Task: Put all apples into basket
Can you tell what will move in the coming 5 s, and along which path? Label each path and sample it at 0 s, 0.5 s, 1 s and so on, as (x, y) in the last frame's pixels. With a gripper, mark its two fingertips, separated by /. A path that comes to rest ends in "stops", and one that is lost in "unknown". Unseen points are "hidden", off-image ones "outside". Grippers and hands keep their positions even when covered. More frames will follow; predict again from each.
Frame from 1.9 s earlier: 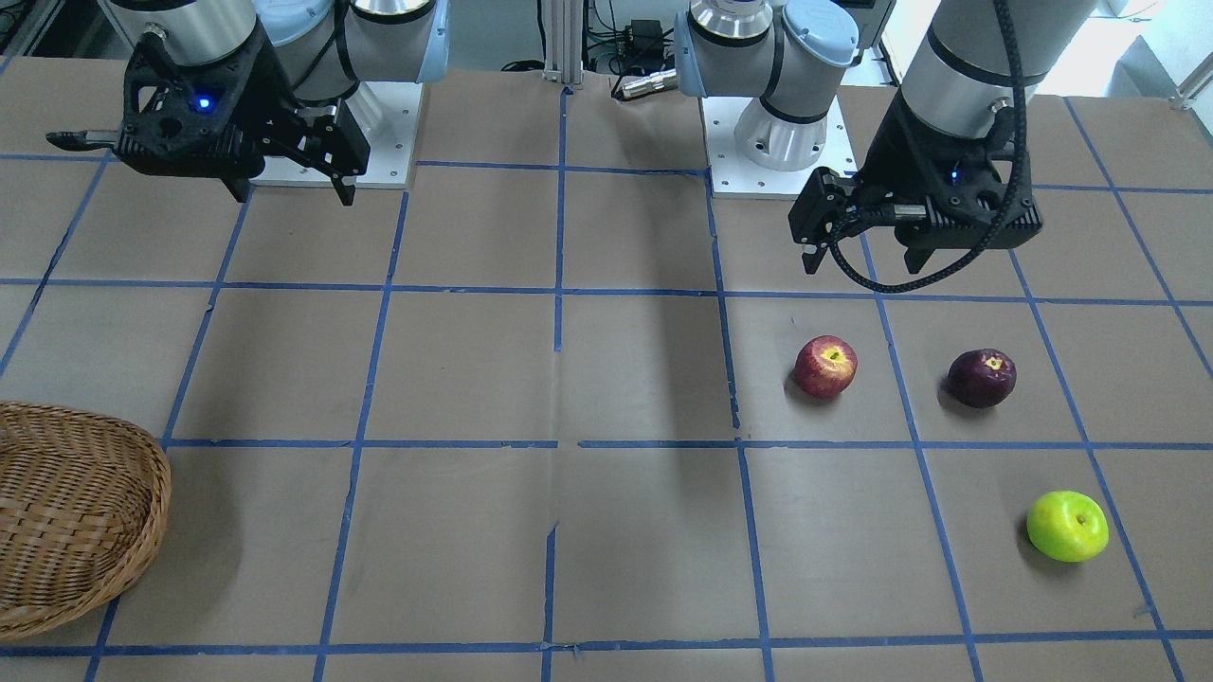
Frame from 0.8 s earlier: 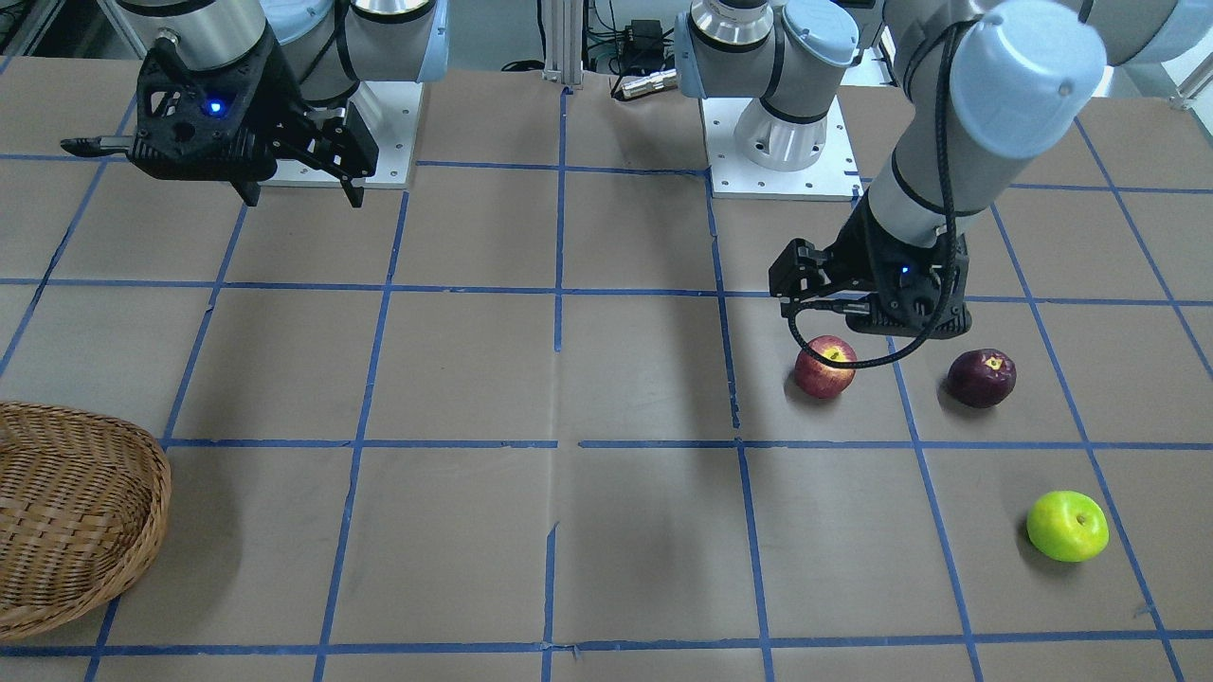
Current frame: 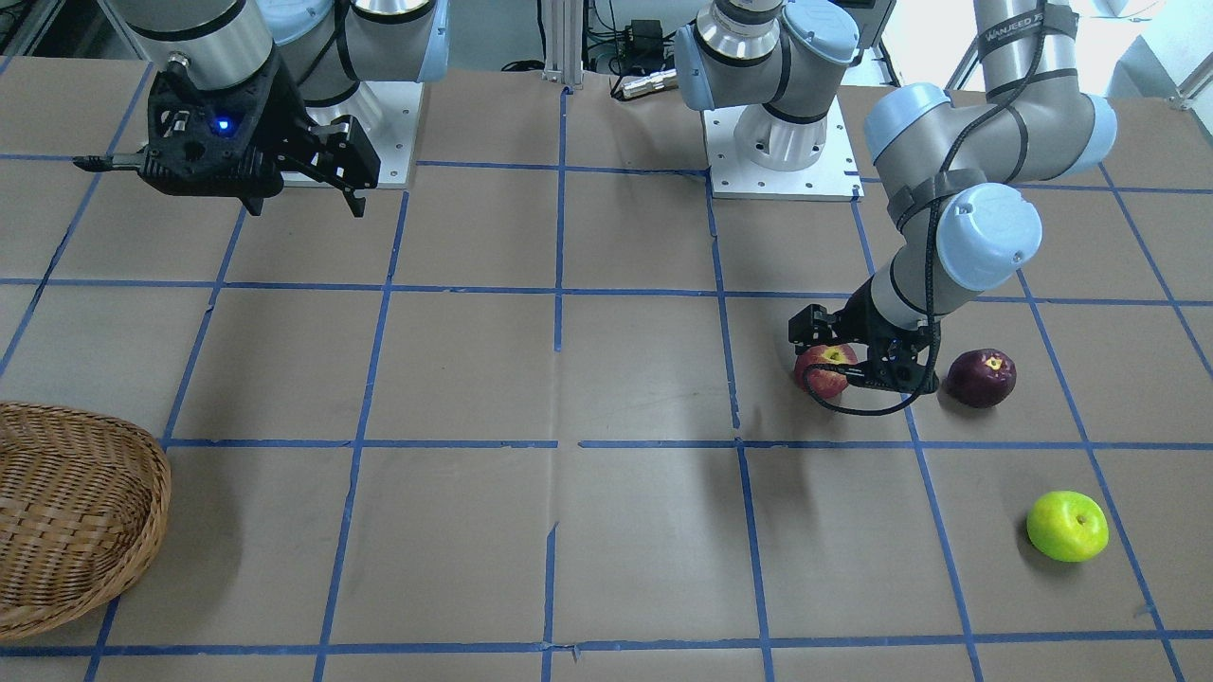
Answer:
red apple: (824, 366) (826, 368) (828, 371) (793, 367) (737, 367) (668, 375) (599, 383) (547, 387) (535, 382) (522, 378) (519, 377)
robot's left gripper: (864, 357)/(799, 348) (858, 363)/(797, 354) (859, 368)/(801, 362) (852, 376)/(799, 371) (712, 342)/(656, 341) (585, 334)/(526, 336) (564, 356)/(507, 356) (569, 361)/(499, 361) (688, 356)/(611, 353) (936, 345)/(857, 338) (1045, 353)/(974, 338)
robot's right gripper: (359, 213)/(266, 212) (350, 201)/(254, 199) (354, 195)/(258, 194) (353, 197)/(258, 195) (357, 206)/(263, 204) (360, 227)/(268, 224) (355, 244)/(265, 240) (347, 252)/(258, 247) (354, 285)/(266, 280) (419, 342)/(339, 332) (517, 382)/(445, 371)

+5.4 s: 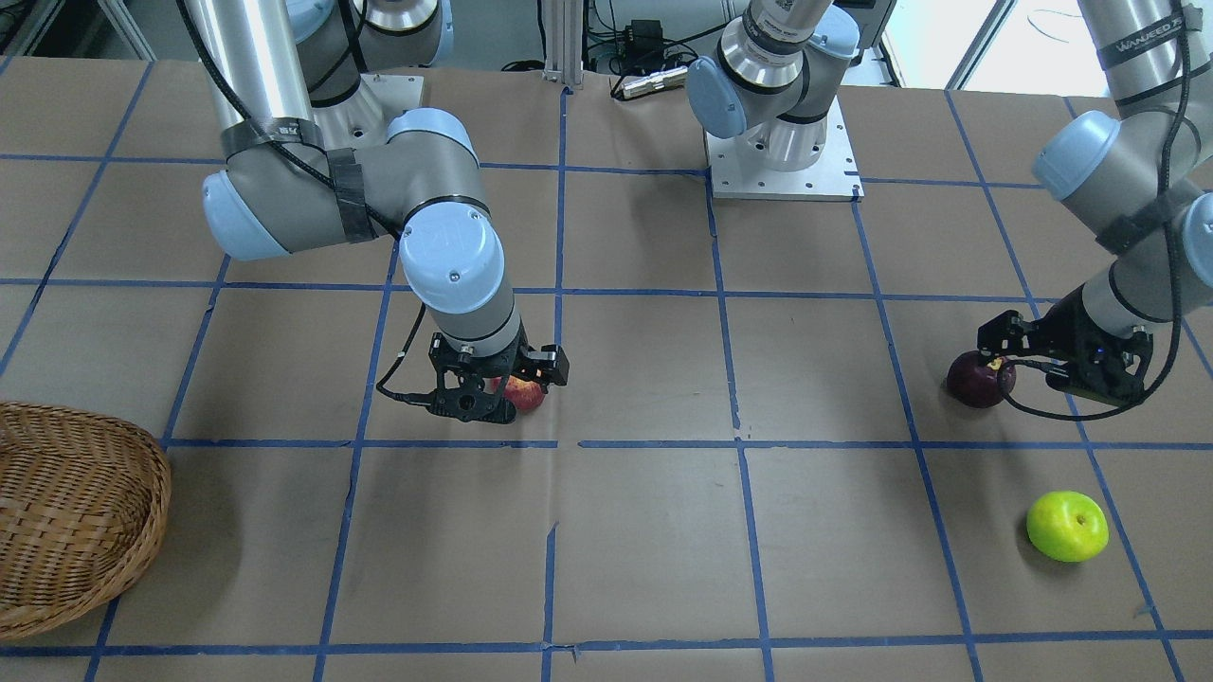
red apple: (519, 377) (521, 378) (522, 380) (504, 384) (413, 400) hidden hidden hidden hidden hidden hidden
dark purple apple: (980, 377) (980, 377) (980, 377) (981, 376) (988, 373) (907, 375) (754, 382) (605, 390) (555, 427) (545, 436) (544, 438)
robot's left gripper: (1049, 378)/(981, 361) (1030, 369)/(967, 355) (1011, 367)/(952, 355) (1006, 381)/(948, 369) (1008, 381)/(954, 370) (981, 366)/(921, 354) (780, 355)/(719, 345) (636, 386)/(574, 381) (592, 421)/(529, 420) (578, 427)/(510, 428) (594, 419)/(521, 418)
robot's right gripper: (542, 385)/(475, 376) (543, 381)/(477, 373) (547, 384)/(484, 377) (549, 386)/(496, 380) (494, 393)/(433, 385) (282, 430)/(210, 420) (63, 431)/outside outside outside outside outside

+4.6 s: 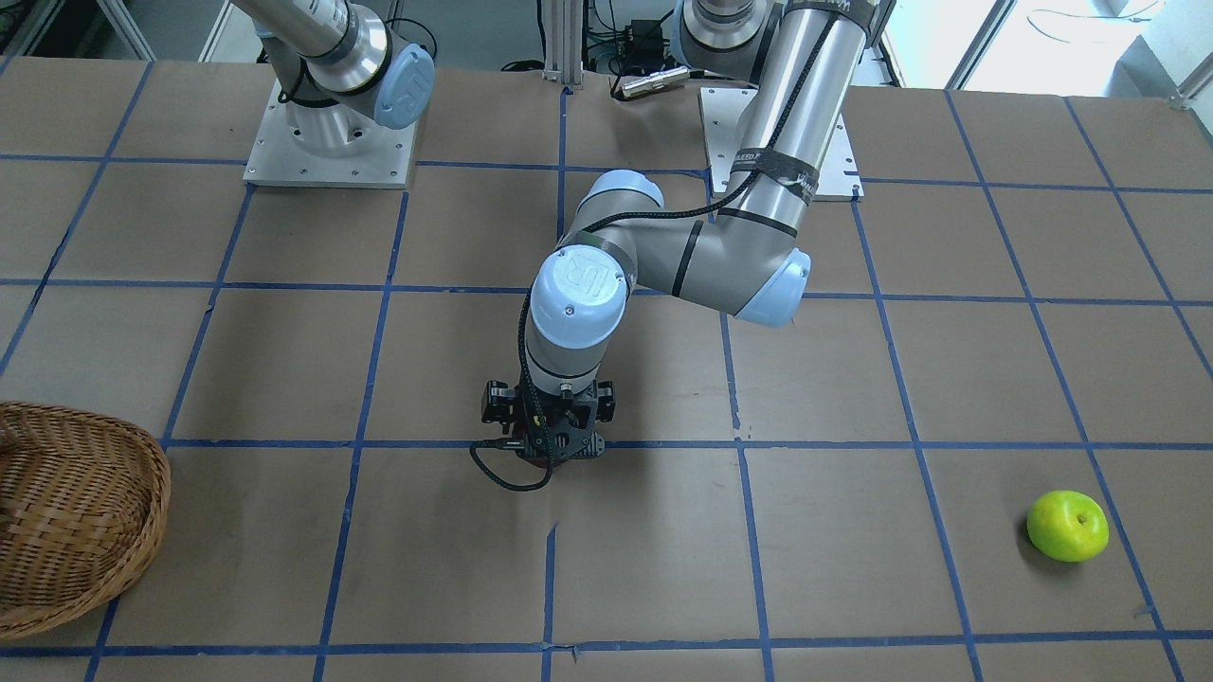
dark purple apple: (544, 438) (544, 438) (544, 438) (544, 438) (544, 438) (544, 438) (544, 438) (544, 438) (517, 434) (386, 423) (229, 449)
green apple: (1067, 525) (1067, 525) (1067, 525) (1067, 525) (1067, 525) (1066, 521) (1062, 508) (1057, 495) (1016, 474) (838, 429) (714, 433)
robot's left gripper: (577, 427)/(508, 427) (610, 414)/(535, 415) (822, 427)/(746, 419) (1033, 470)/(958, 462) (1102, 507)/(1026, 503) (1117, 517)/(1044, 511) (1100, 528)/(1031, 520) (1096, 527)/(1032, 519) (1055, 478)/(990, 463) (855, 426)/(786, 420) (626, 415)/(556, 418)
robot's right gripper: outside (5, 430)/outside (221, 418)/(126, 411) (446, 414)/(366, 402) (544, 423)/(470, 412) (573, 428)/(504, 419) (577, 437)/(510, 428) (575, 441)/(514, 433) (569, 432)/(507, 424) (424, 423)/(356, 405) (183, 414)/(103, 405)

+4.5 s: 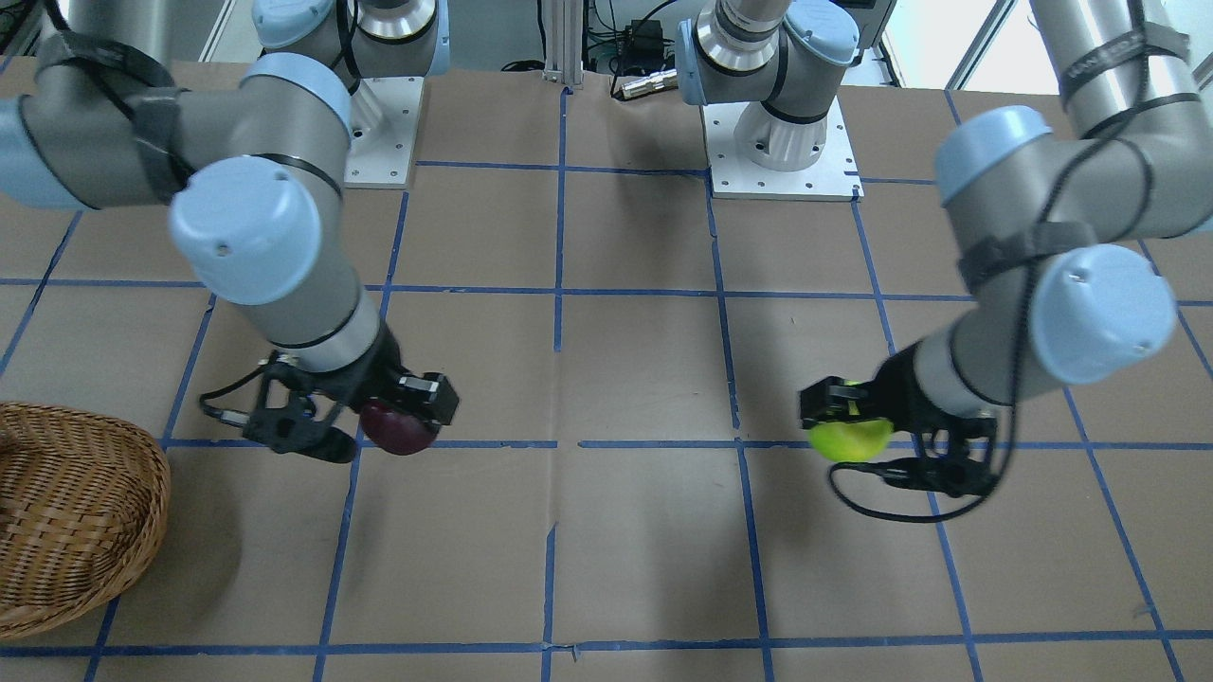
dark purple apple: (400, 421) (243, 447) (87, 474) (8, 489) stops
green apple: (849, 428) (726, 433) (602, 437) (541, 441) stops
robot's left gripper: (883, 429)/(814, 422) (636, 413)/(566, 416) (570, 427)/(503, 433) (572, 442)/(508, 449) (579, 440)/(511, 446) (604, 410)/(528, 413) (746, 324)/(658, 322) (871, 243)/(779, 240) (889, 222)/(797, 218) (896, 220)/(805, 220) (900, 231)/(808, 232)
robot's right gripper: (444, 423)/(376, 406) (202, 414)/(122, 404) (58, 452)/outside (26, 492)/outside (27, 483)/outside (35, 450)/outside (168, 422)/(74, 421) (392, 445)/(312, 426) (541, 466)/(471, 444) (569, 469)/(503, 448) (581, 464)/(517, 444)

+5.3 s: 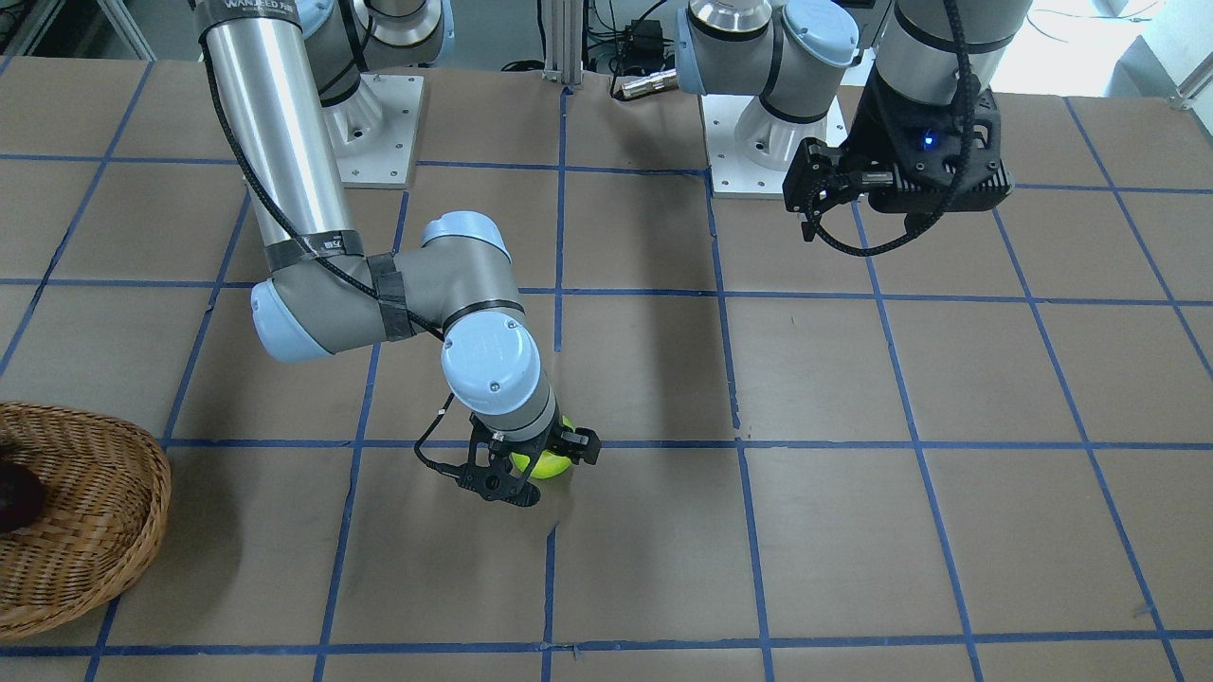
green apple: (542, 449) (418, 453) (293, 456) (169, 460) (91, 475) (41, 488) (60, 493) (79, 498) (89, 500) stops
robot's right gripper: (575, 455)/(515, 437) (570, 457)/(510, 440) (448, 469)/(380, 447) (228, 465)/(146, 453) (113, 474)/(27, 474) (96, 488)/(15, 490) (118, 494)/(43, 496) (119, 490)/(36, 492) (104, 435)/(15, 437) (163, 315)/(74, 304) (303, 240)/(212, 231)

